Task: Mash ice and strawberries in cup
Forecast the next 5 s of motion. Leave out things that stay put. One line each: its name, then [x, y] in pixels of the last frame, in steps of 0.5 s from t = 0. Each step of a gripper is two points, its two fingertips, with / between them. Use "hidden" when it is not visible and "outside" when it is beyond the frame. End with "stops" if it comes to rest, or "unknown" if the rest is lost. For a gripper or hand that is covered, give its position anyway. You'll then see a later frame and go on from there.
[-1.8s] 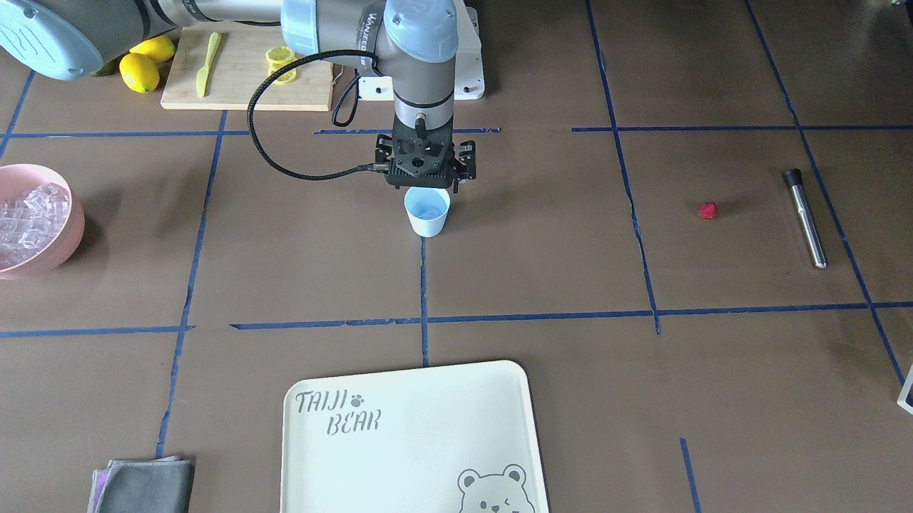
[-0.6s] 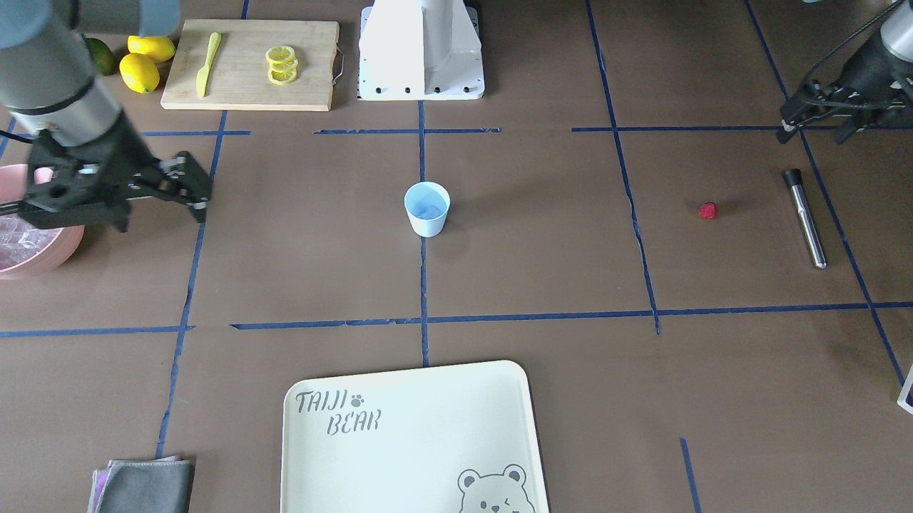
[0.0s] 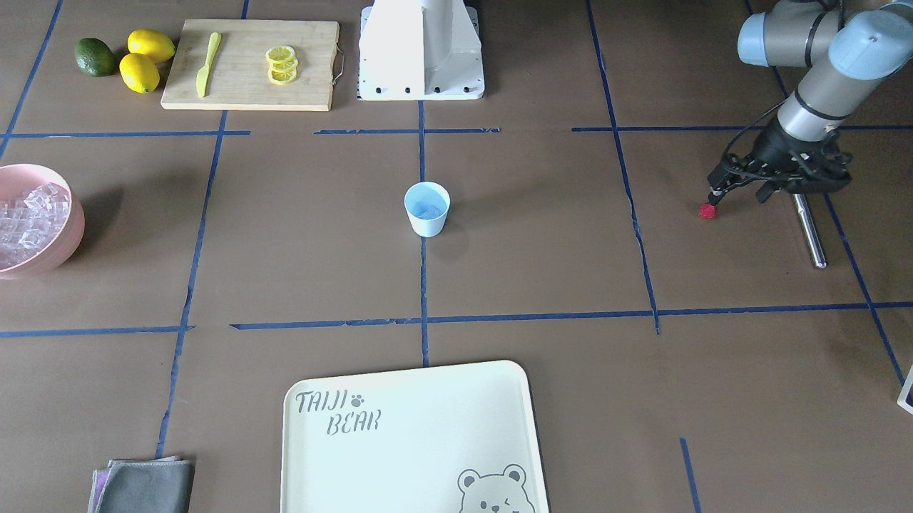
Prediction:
red strawberry: [708, 211] [708, 211] [708, 211] [708, 211] [708, 211] [692, 209] [629, 200] [567, 190] hidden hidden hidden
robot's left gripper: [757, 200]/[712, 202] [732, 213]/[689, 216] [726, 210]/[684, 213] [724, 209]/[684, 211] [721, 211]/[685, 213] [715, 215]/[697, 217] [722, 207]/[706, 208] [614, 193]/[596, 195] [453, 207]/[434, 210] [430, 224]/[412, 226] [437, 215]/[419, 218]

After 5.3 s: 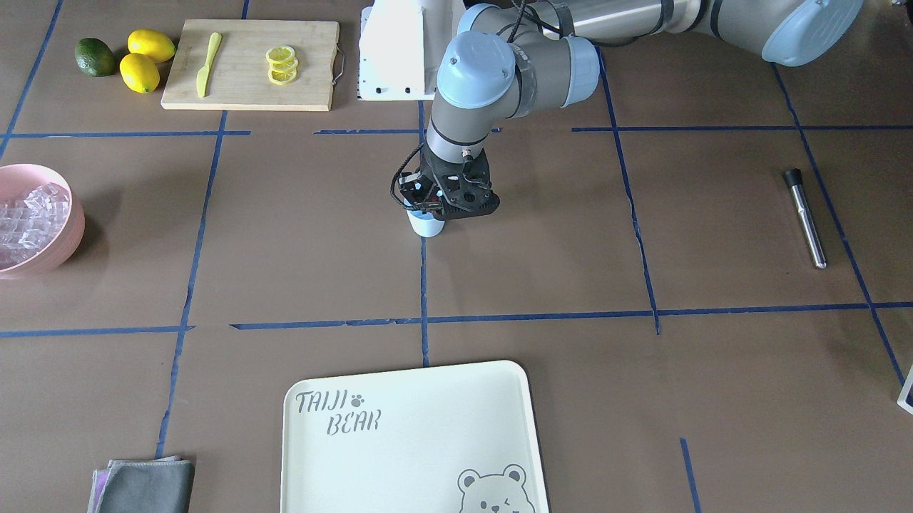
robot's left gripper: [440, 207]/[422, 209] [434, 199]/[417, 201] [437, 198]/[415, 200] [452, 192]/[402, 197] [491, 193]/[438, 200] [593, 210]/[541, 216] [755, 217]/[699, 221] [873, 207]/[817, 206] [877, 226]/[832, 232] [840, 234]/[799, 238] [831, 233]/[789, 237]

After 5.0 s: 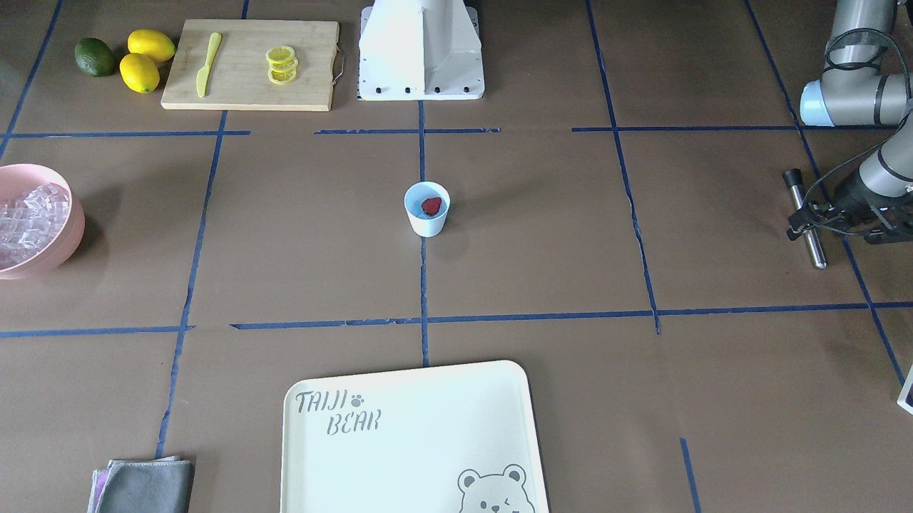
steel muddler with black tip: [806, 218] [803, 218] [800, 218] [798, 218] [742, 215] [682, 212] [627, 198] [572, 183] [517, 168] [470, 154] [450, 156]
robot's left gripper: [831, 233]/[789, 237] [828, 234]/[791, 237] [813, 237]/[799, 238] [805, 238]/[792, 239] [771, 233]/[755, 229] [688, 226]/[669, 220] [624, 202]/[604, 193] [565, 175]/[547, 163] [521, 173]/[505, 160] [479, 157]/[464, 144] [439, 160]/[423, 147]

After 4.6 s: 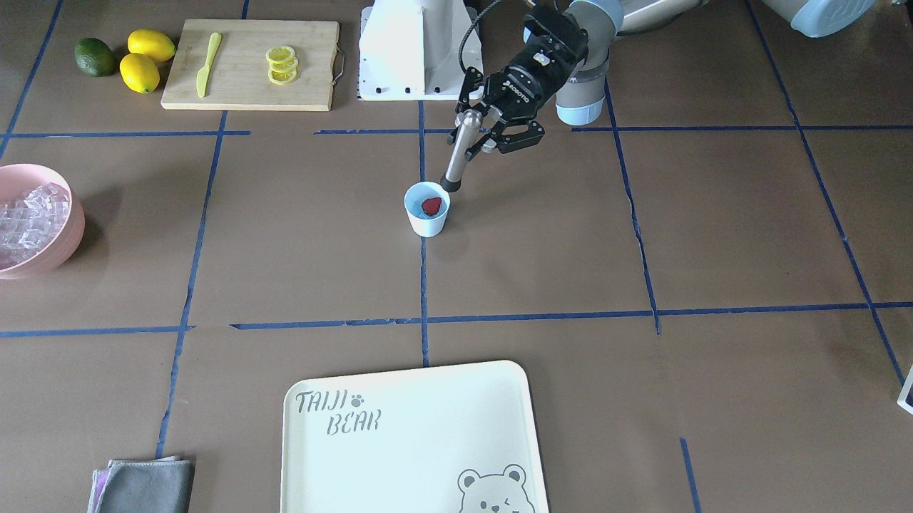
steel muddler with black tip: [461, 151] [448, 158] [435, 165] [427, 170] [424, 175] [421, 179] [423, 183] [425, 187] [438, 192] [463, 197] [487, 202]
robot's left gripper: [467, 155]/[451, 141] [435, 165]/[420, 153] [430, 169]/[416, 157] [430, 172]/[416, 160] [430, 176]/[416, 164] [421, 183]/[407, 171] [424, 188]/[410, 177] [426, 191]/[412, 180] [430, 194]/[416, 183] [436, 163]/[420, 149] [467, 183]/[451, 167]

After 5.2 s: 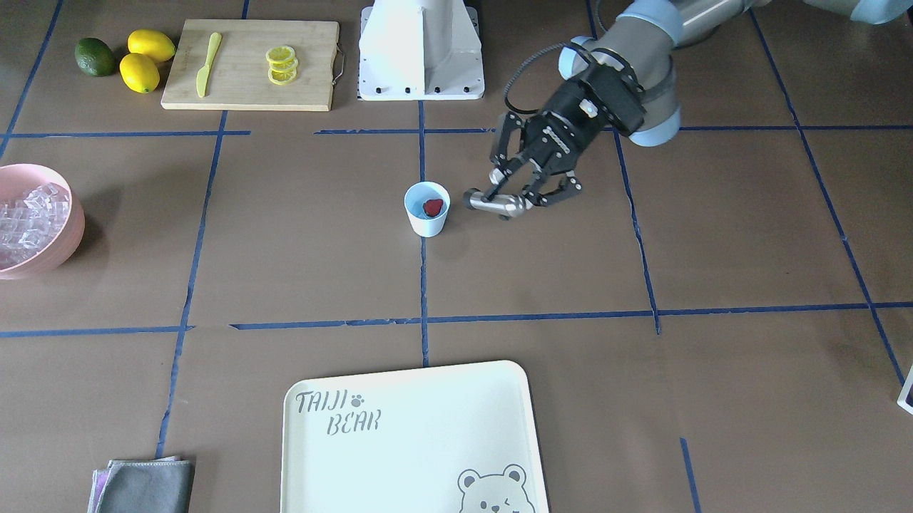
steel muddler with black tip: [495, 204] [610, 208] [725, 213] [779, 213] [812, 212] stops
robot's left gripper: [499, 217]/[484, 202] [629, 272]/[618, 266] [738, 242]/[730, 242] [784, 232]/[773, 231] [819, 232]/[806, 232] [827, 230]/[812, 230] [819, 231]/[805, 232] [826, 231]/[798, 232] [838, 227]/[791, 226] [908, 212]/[853, 205] outside

